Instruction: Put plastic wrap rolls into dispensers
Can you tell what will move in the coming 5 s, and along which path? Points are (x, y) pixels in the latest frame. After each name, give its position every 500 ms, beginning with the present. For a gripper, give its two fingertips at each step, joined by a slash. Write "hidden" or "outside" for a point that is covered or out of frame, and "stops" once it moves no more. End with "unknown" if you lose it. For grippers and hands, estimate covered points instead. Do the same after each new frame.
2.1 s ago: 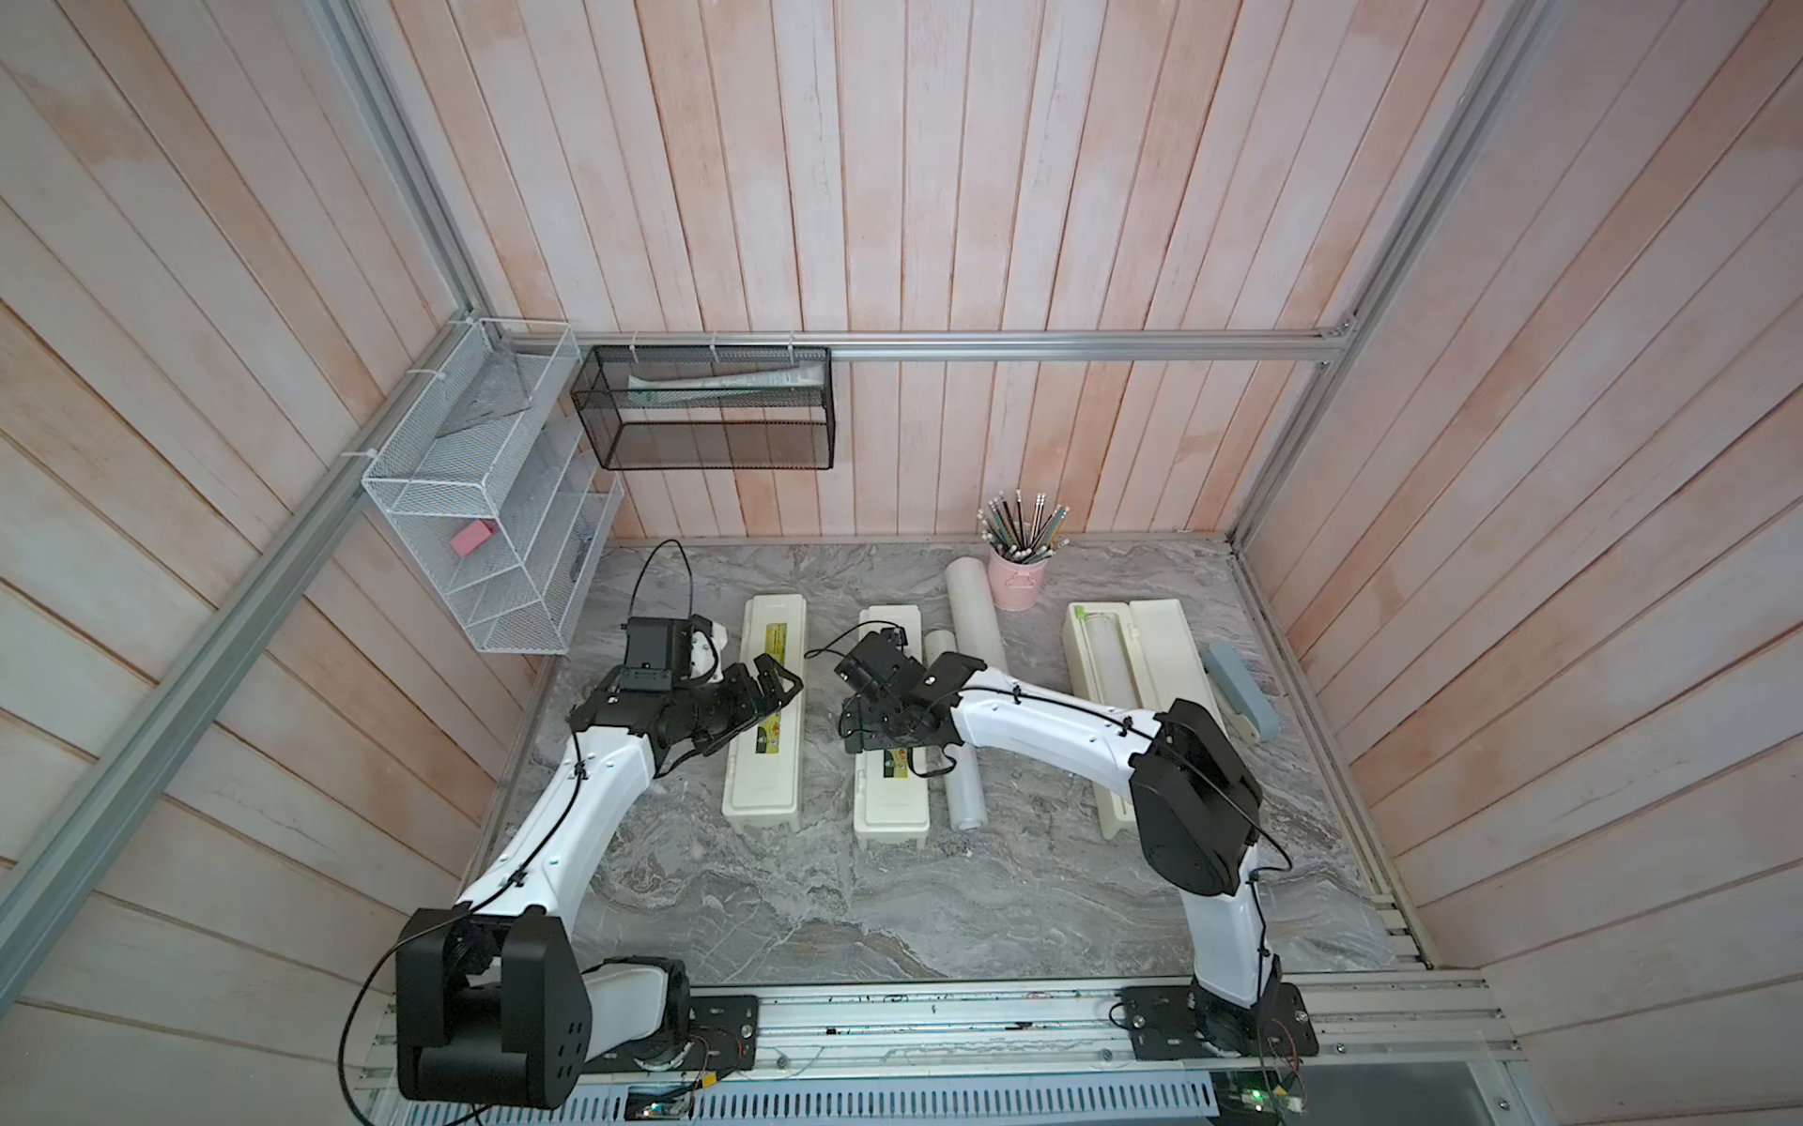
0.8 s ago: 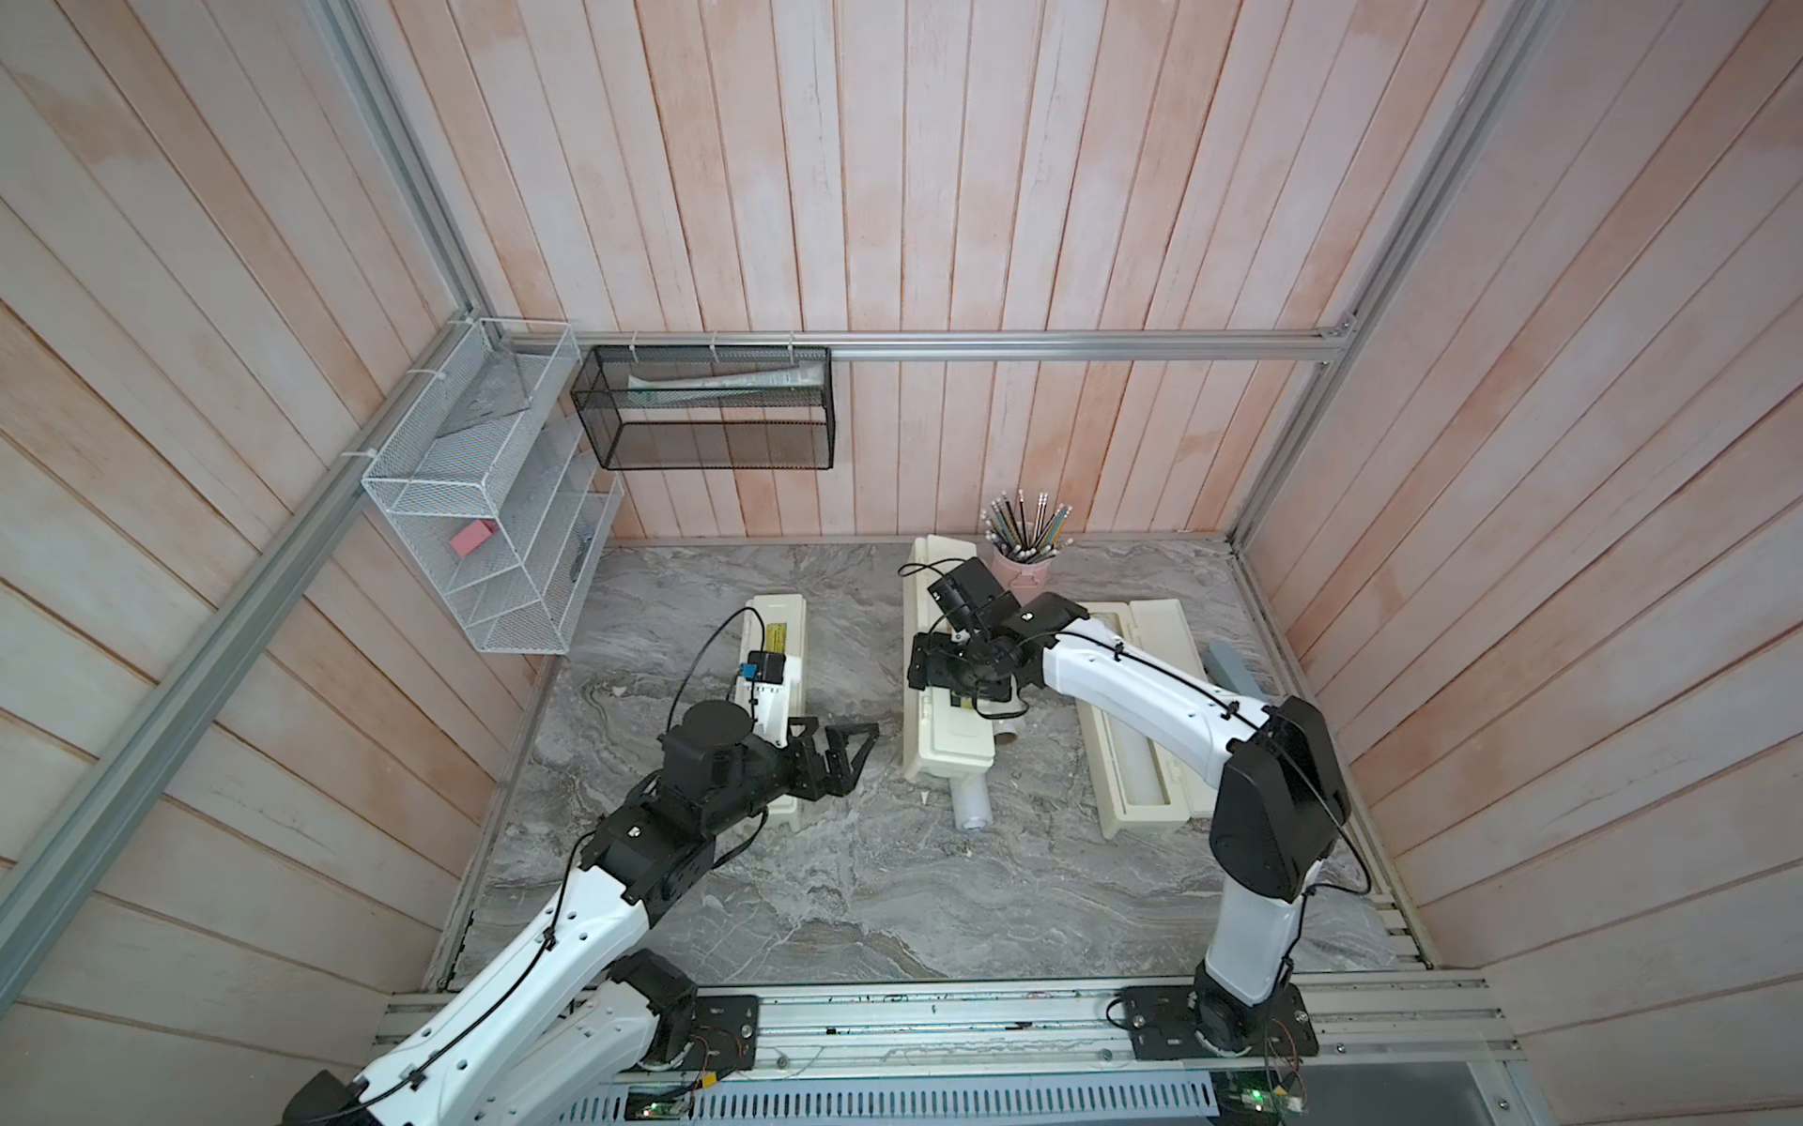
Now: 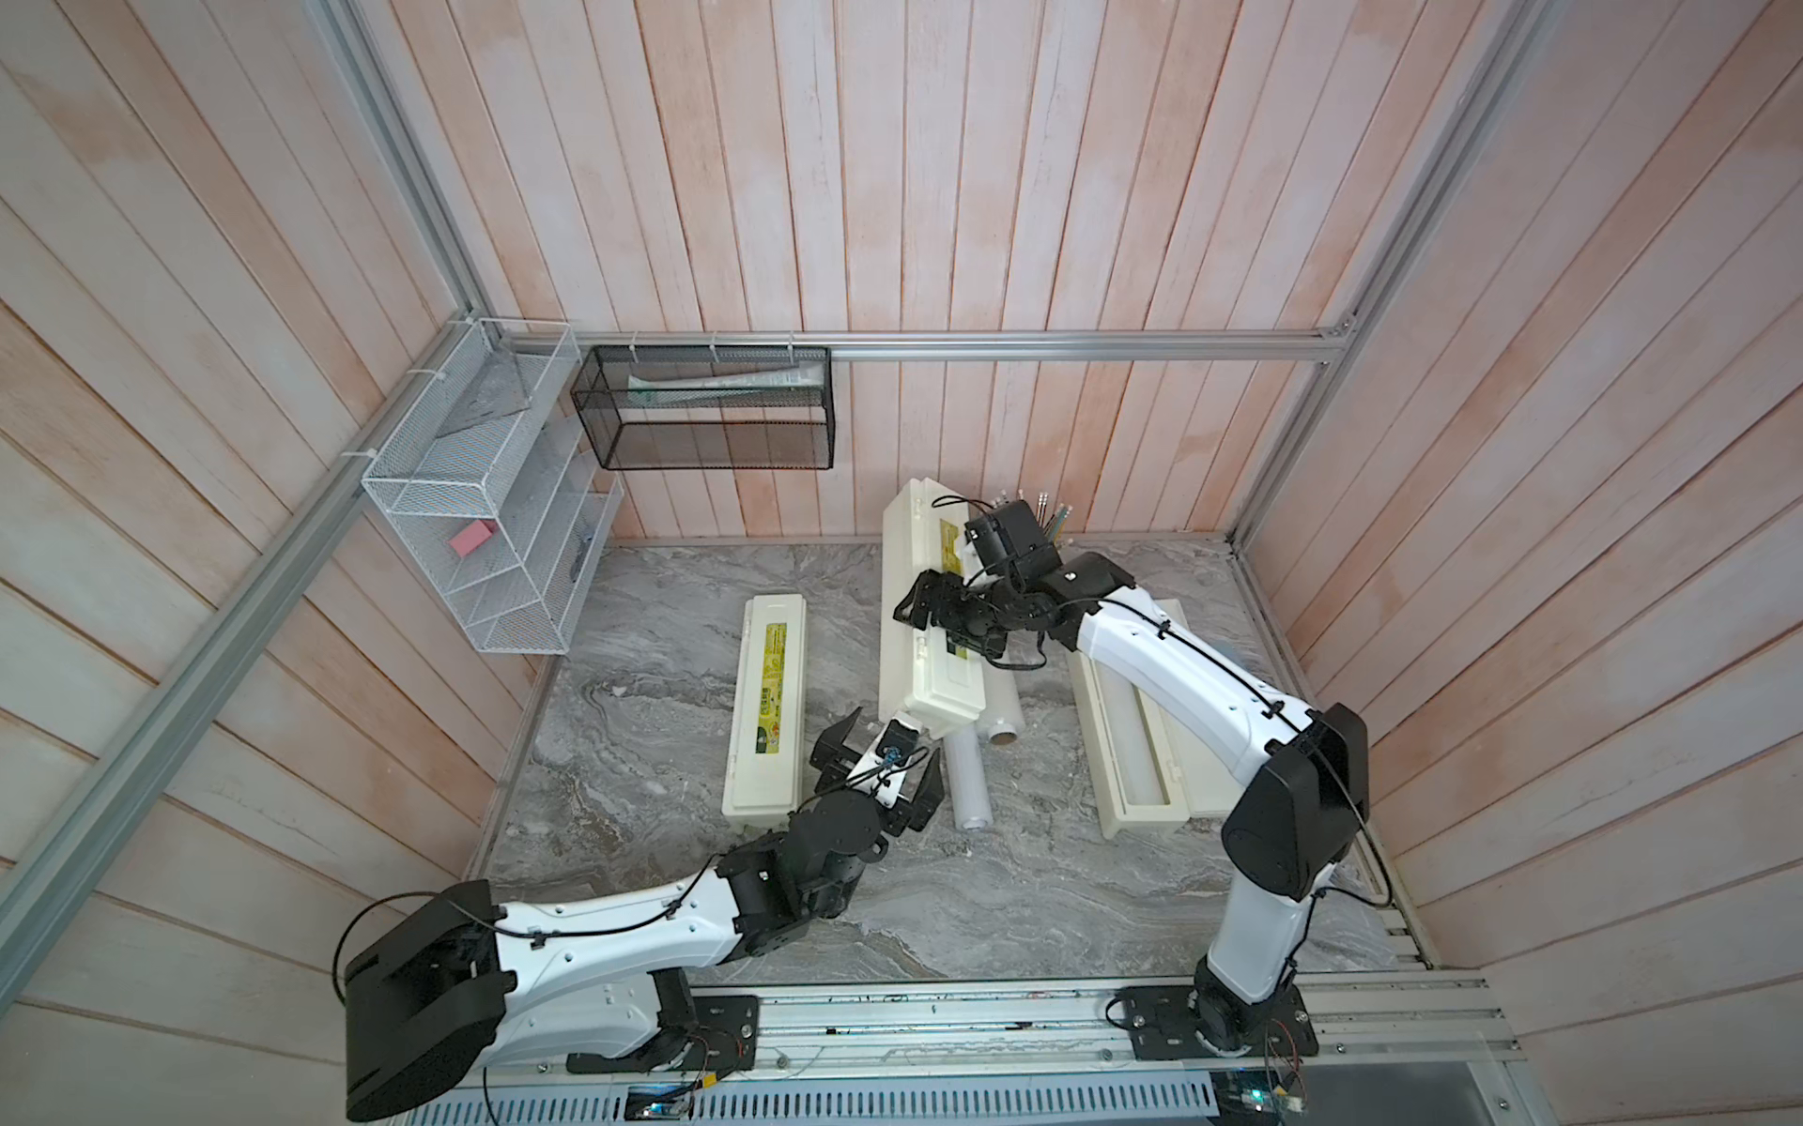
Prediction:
cream dispenser lid with yellow label: (938, 600) (924, 594) (914, 605) (925, 598) (955, 582) (1003, 636) (1054, 725) (1064, 776) (1059, 783) (1040, 783) (1040, 783)
cream dispenser base tray: (921, 616) (904, 611) (895, 619) (887, 625) (872, 638) (882, 678) (892, 710) (885, 713) stops
robot's left gripper: (862, 711)/(935, 750) (873, 692)/(940, 729) (874, 689)/(932, 722) (876, 691)/(930, 718) (860, 696)/(914, 718) (850, 717)/(920, 731) (862, 746)/(929, 750) (856, 778)/(920, 770) (846, 805)/(913, 798) (851, 807)/(922, 801) (811, 742)/(879, 724)
robot's right gripper: (896, 614)/(946, 635) (878, 613)/(926, 636) (869, 628)/(917, 649) (873, 623)/(921, 645) (918, 585)/(964, 607) (961, 652)/(1014, 668) (1015, 749)/(1075, 759) (1027, 799)/(1087, 804) (1022, 806)/(1091, 807) (1004, 792)/(1073, 793) (971, 757)/(1028, 756)

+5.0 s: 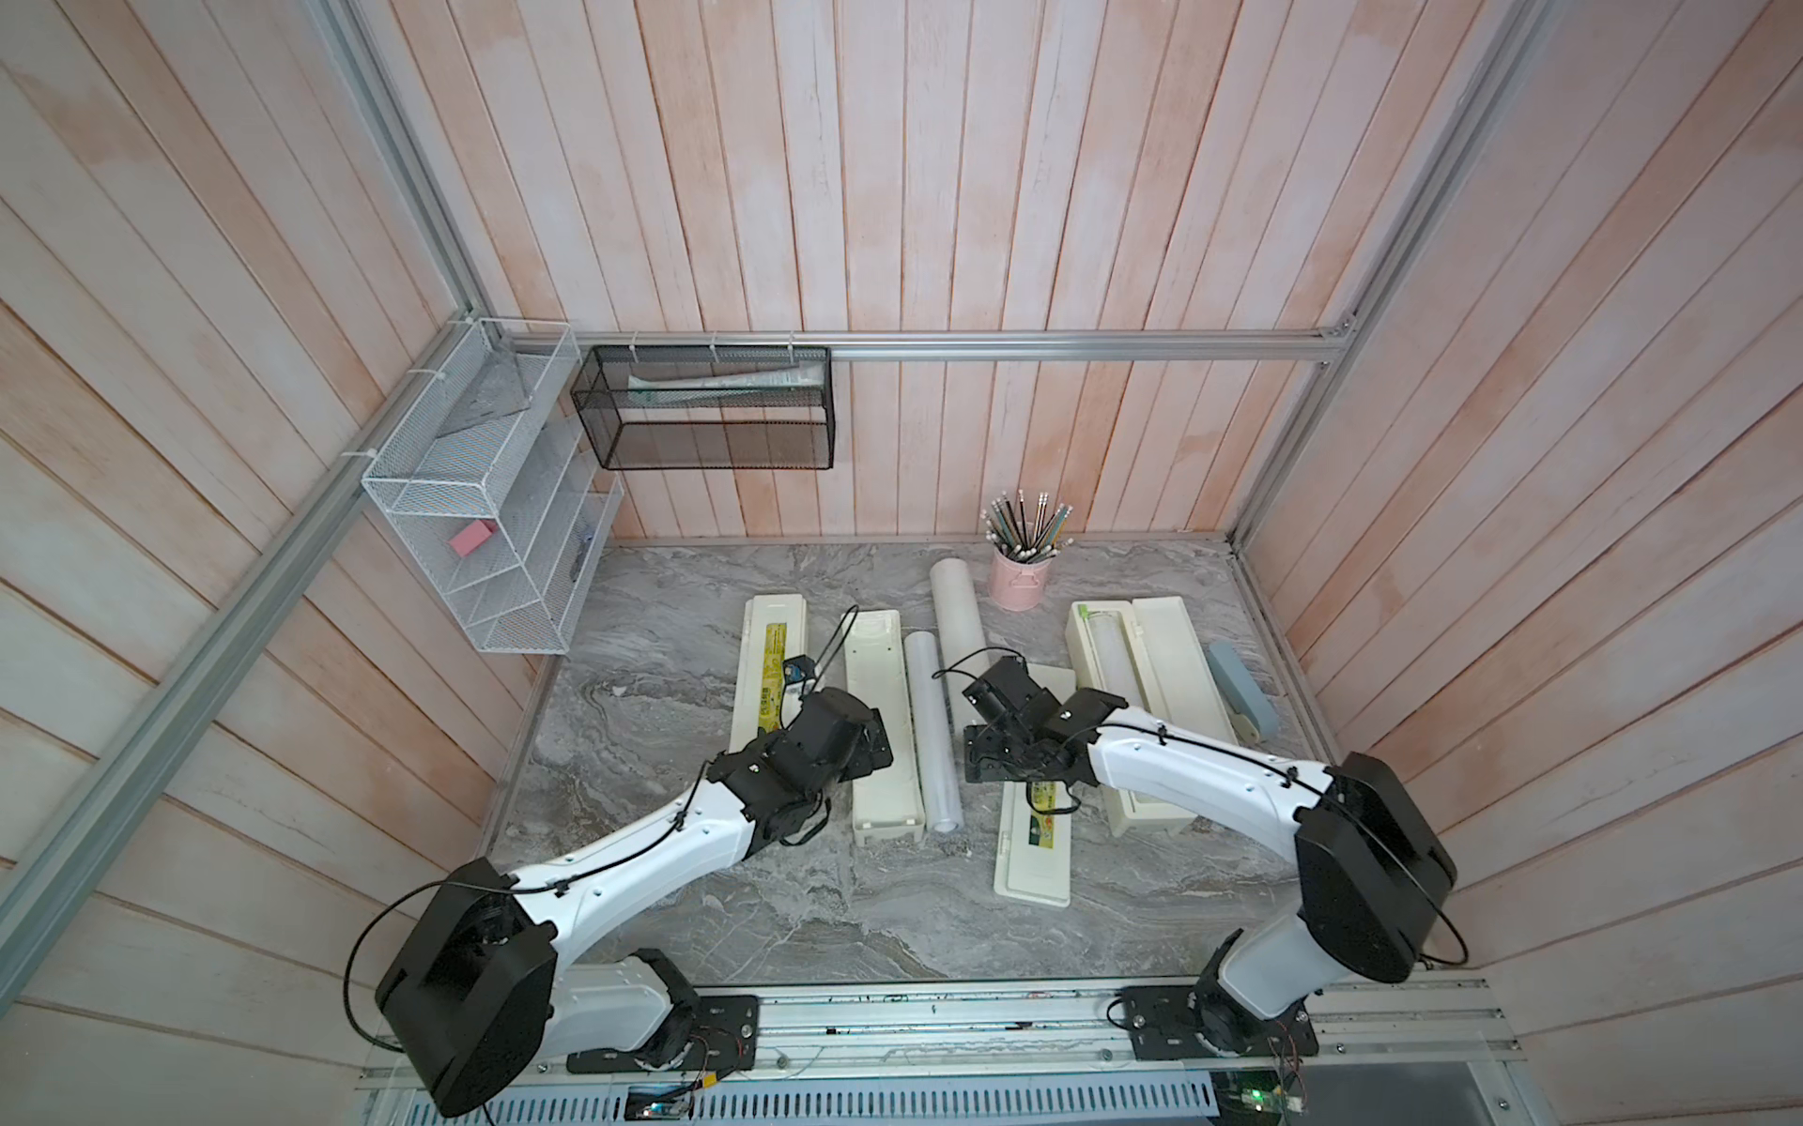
thin bluish-white plastic wrap roll: (933, 729) (927, 730) (921, 731) (918, 732) (923, 731) (947, 729) (966, 712) (955, 690) (921, 704) (894, 717) (899, 733)
robot's left gripper: (811, 742)/(879, 724) (804, 700)/(868, 681) (800, 700)/(860, 682) (803, 690)/(861, 672) (799, 694)/(855, 676) (830, 712)/(875, 692) (833, 711)/(881, 694) (863, 722)/(912, 707) (798, 669)/(848, 645) (792, 691)/(842, 668) (794, 693)/(844, 670)
robot's right gripper: (971, 757)/(1028, 756) (916, 719)/(960, 714) (928, 712)/(971, 712) (910, 723)/(953, 718) (901, 732)/(945, 727) (928, 737)/(959, 736) (943, 712)/(975, 713) (931, 692)/(963, 694) (885, 684)/(917, 690) (872, 717)/(904, 723) (877, 729)/(912, 734)

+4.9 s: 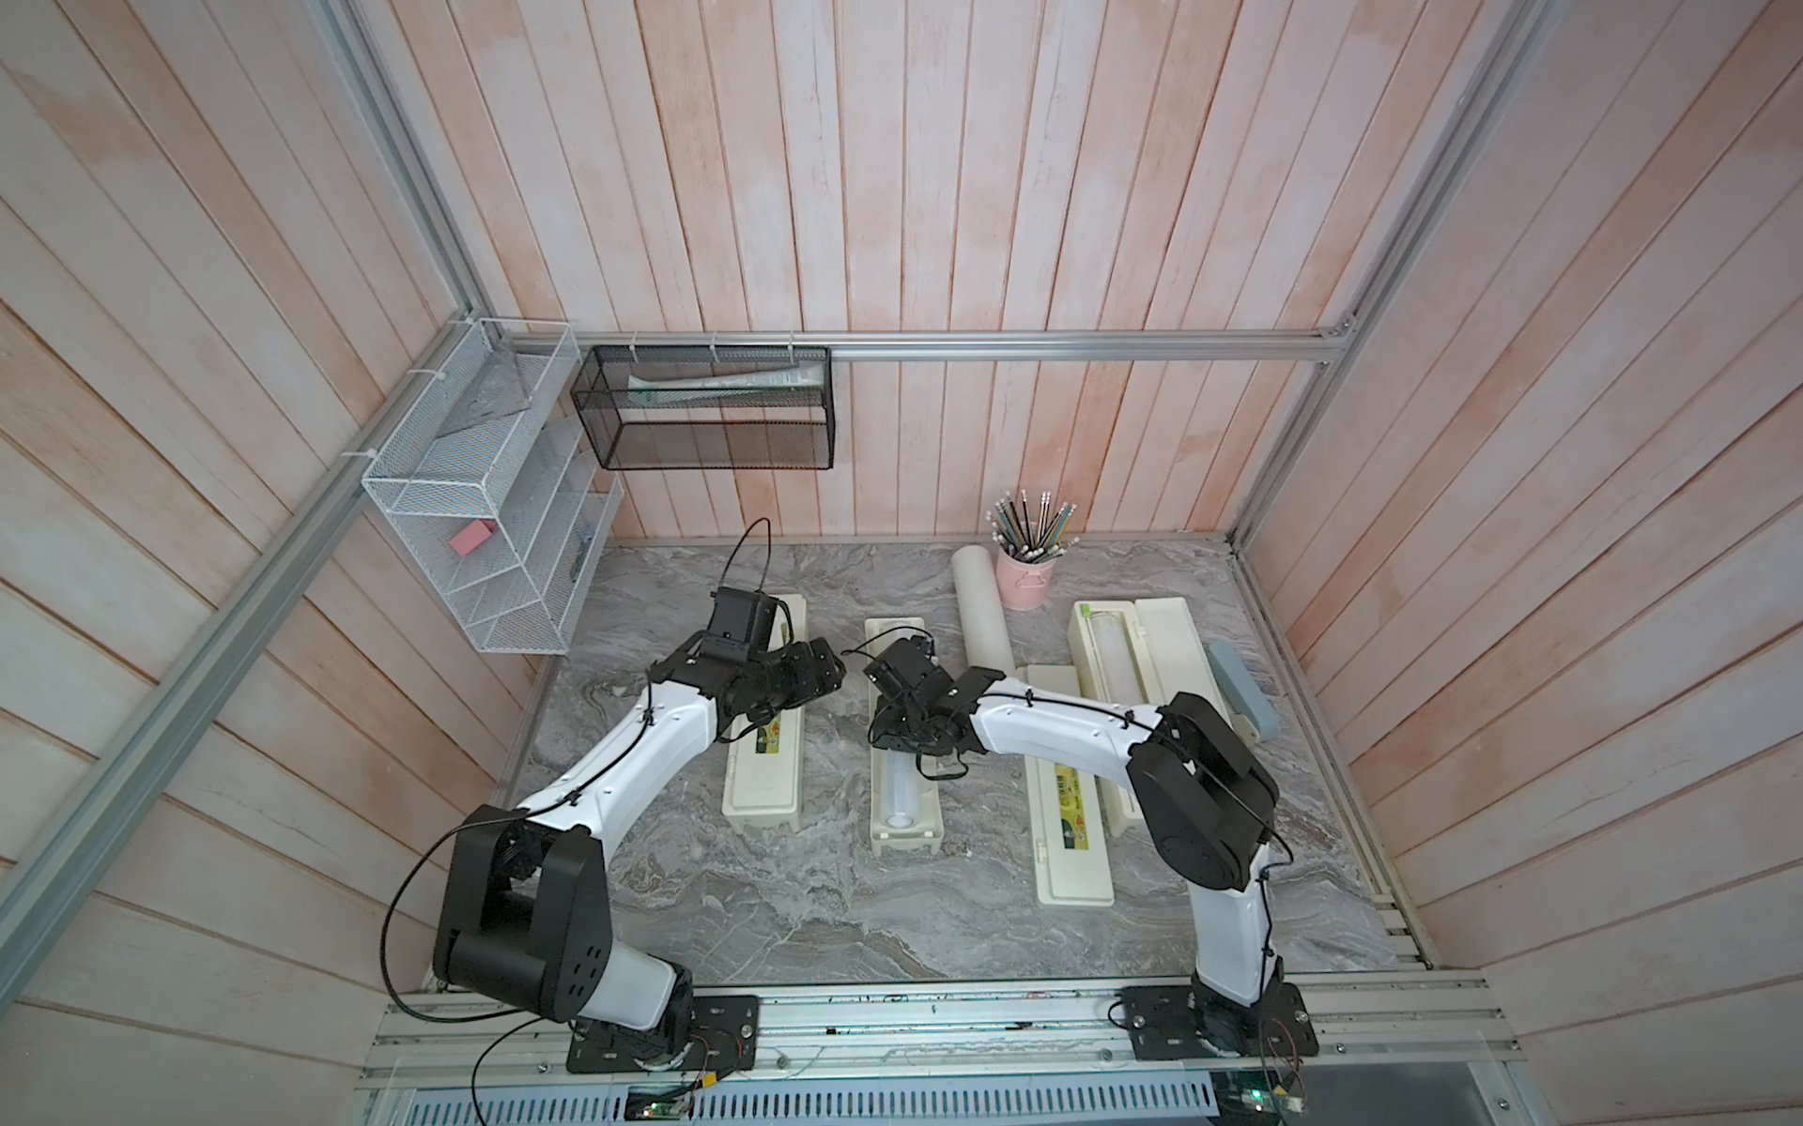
cream dispenser lid with yellow label: (1062, 783) (1062, 783) (1062, 783) (1062, 783) (1061, 782) (1055, 778) (1038, 754) (1017, 723) (975, 701) (925, 698) (906, 707)
robot's left gripper: (794, 693)/(844, 670) (801, 693)/(850, 670) (839, 711)/(887, 691) (855, 726)/(901, 705) (864, 717)/(909, 696) (866, 687)/(910, 667) (865, 677)/(911, 659) (844, 673)/(897, 654) (815, 730)/(872, 707) (809, 800)/(862, 774) (835, 834)/(883, 810)
robot's right gripper: (878, 728)/(910, 732) (862, 704)/(922, 707) (944, 733)/(1014, 735) (1022, 808)/(1096, 815) (1037, 819)/(1109, 829) (1020, 818)/(1089, 826) (1024, 818)/(1088, 825) (1012, 779)/(1078, 789) (943, 744)/(1005, 746) (889, 740)/(950, 737) (875, 754)/(936, 749)

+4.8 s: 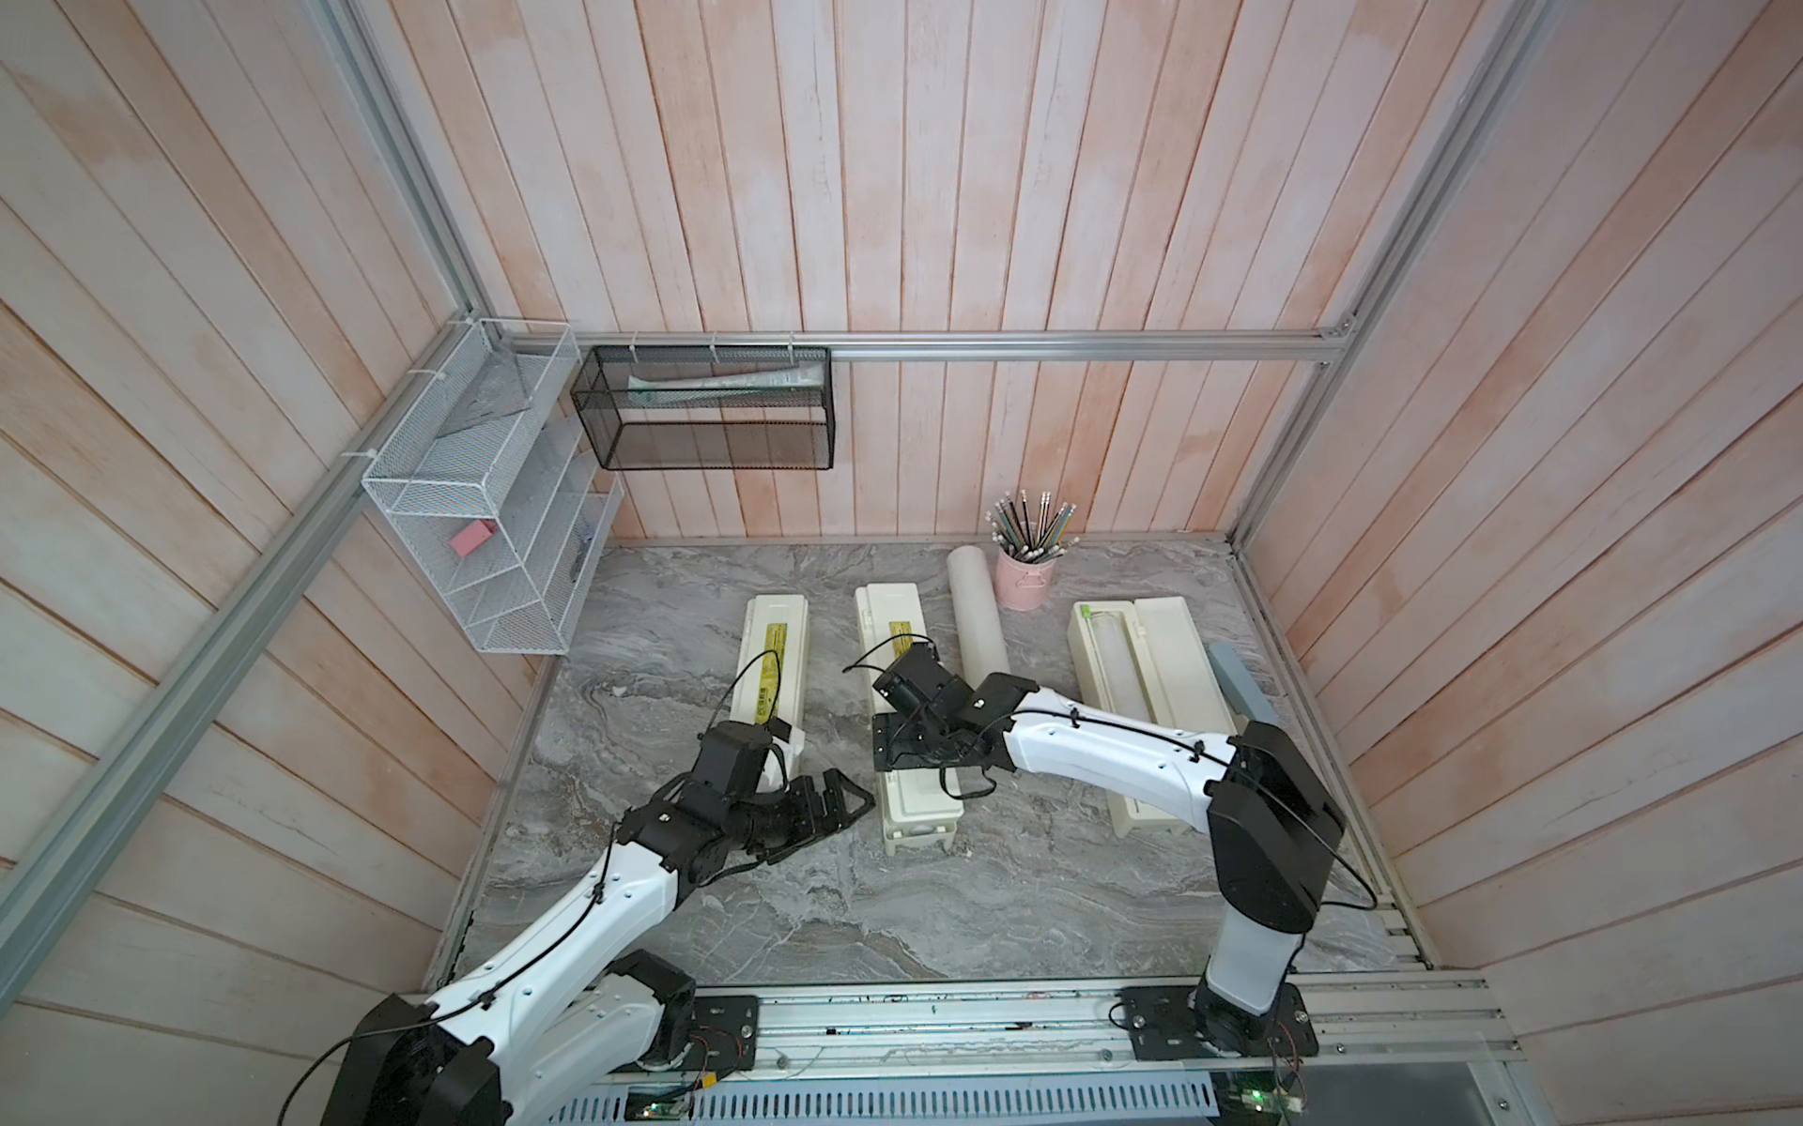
robot's left gripper: (822, 828)/(873, 803) (845, 841)/(892, 817) (859, 834)/(906, 810) (869, 832)/(917, 809) (873, 830)/(918, 808) (874, 830)/(921, 809) (884, 822)/(930, 804) (887, 814)/(932, 797) stops
robot's right gripper: (878, 745)/(939, 742) (877, 759)/(938, 753) (873, 761)/(938, 754) (871, 760)/(938, 754) (869, 755)/(936, 749) (879, 754)/(937, 749) (882, 743)/(951, 740) (931, 775)/(984, 777) (915, 767)/(951, 772) stops

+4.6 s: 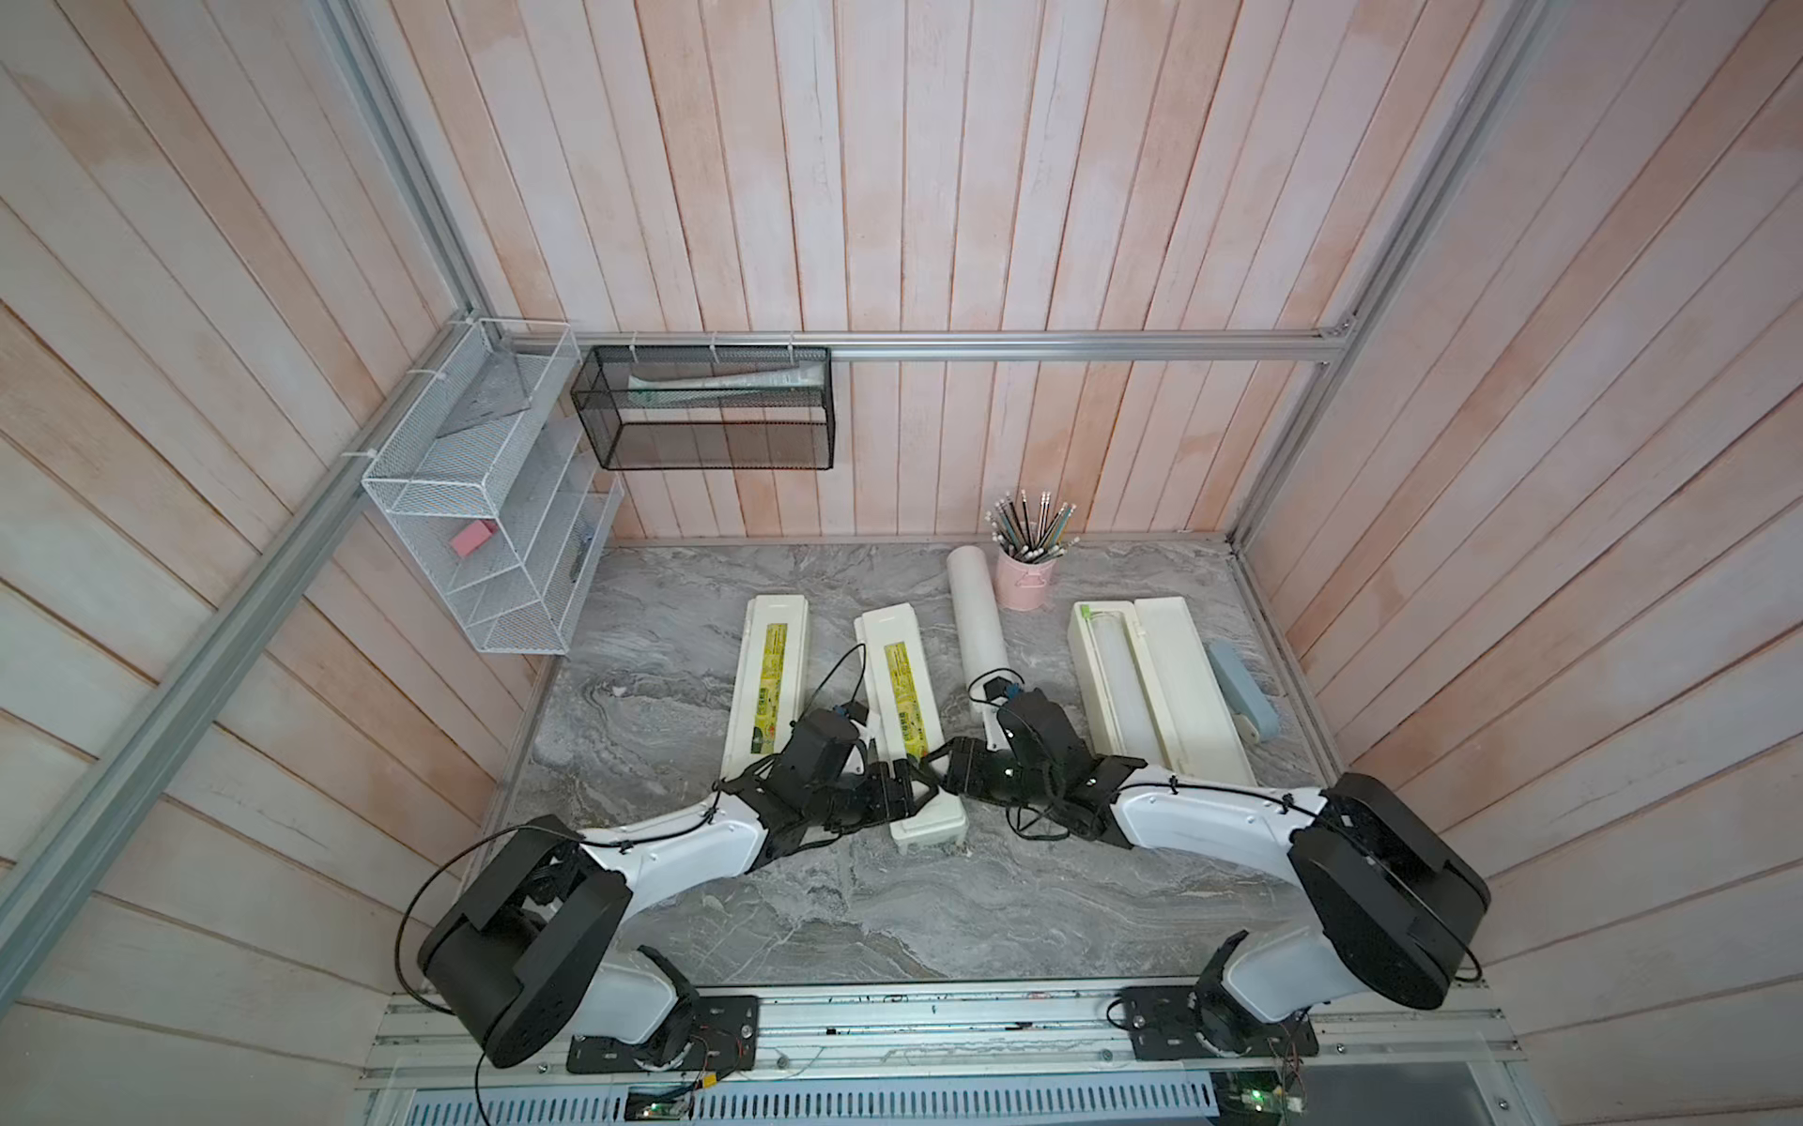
robot's right gripper: (921, 766)/(947, 774) (920, 770)/(954, 783) (926, 778)/(963, 793) (928, 777)/(962, 792) (927, 779)/(961, 794) (927, 782)/(968, 800) (941, 774)/(984, 792) (943, 782)/(980, 800) (938, 778)/(969, 794) stops

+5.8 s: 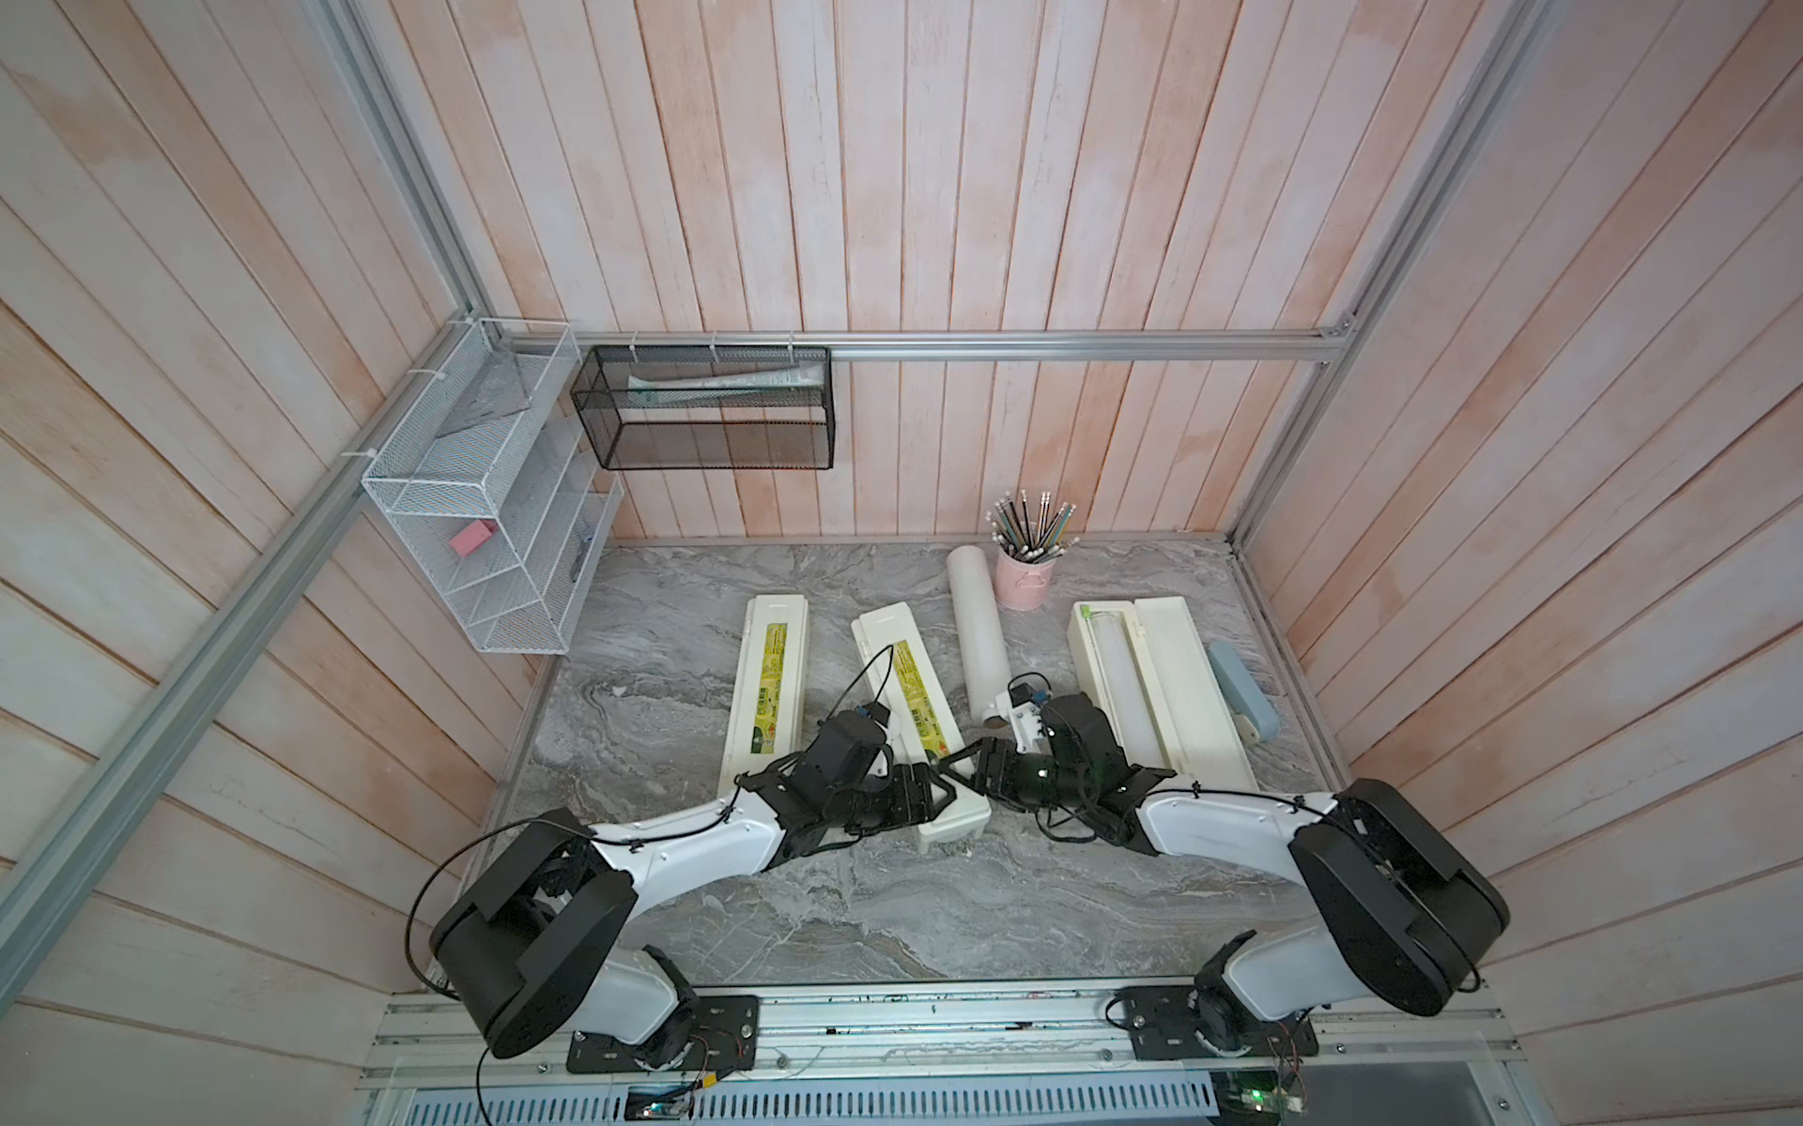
cream dispenser lid with yellow label: (921, 718) (917, 719) (916, 721) (916, 722) (916, 721) (919, 714) (924, 701) (921, 704) (890, 735) stops
cream dispenser base tray: (921, 726) (917, 727) (916, 729) (916, 730) (916, 729) (919, 723) (924, 709) (921, 712) (890, 744) stops
robot's left gripper: (914, 811)/(955, 801) (917, 814)/(956, 803) (919, 829)/(964, 819) (911, 823)/(960, 813) (868, 751)/(915, 732) (871, 696)/(912, 674) (874, 661)/(910, 640) (877, 667)/(912, 650) (876, 706)/(915, 691) (880, 711)/(920, 695) (896, 707)/(939, 694)
robot's right gripper: (941, 770)/(965, 782) (942, 766)/(963, 778) (947, 782)/(975, 795) (947, 789)/(984, 804) (928, 746)/(966, 758) (920, 684)/(953, 696) (911, 650)/(934, 660) (919, 680)/(939, 691) (897, 745)/(922, 759) (929, 666)/(959, 687) (936, 655)/(960, 674)

